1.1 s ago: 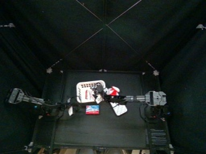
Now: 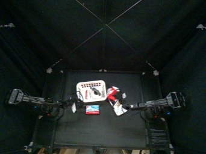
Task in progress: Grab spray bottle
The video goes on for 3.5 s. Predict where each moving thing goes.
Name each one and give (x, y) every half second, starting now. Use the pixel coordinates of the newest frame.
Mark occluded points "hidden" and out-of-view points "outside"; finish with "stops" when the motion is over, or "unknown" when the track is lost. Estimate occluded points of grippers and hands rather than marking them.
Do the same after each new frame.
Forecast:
robot's left gripper: (83, 105) (83, 99) stops
robot's right gripper: (109, 98) (116, 93) (119, 92) (120, 89) (119, 91) (116, 91) (115, 93) (113, 92)

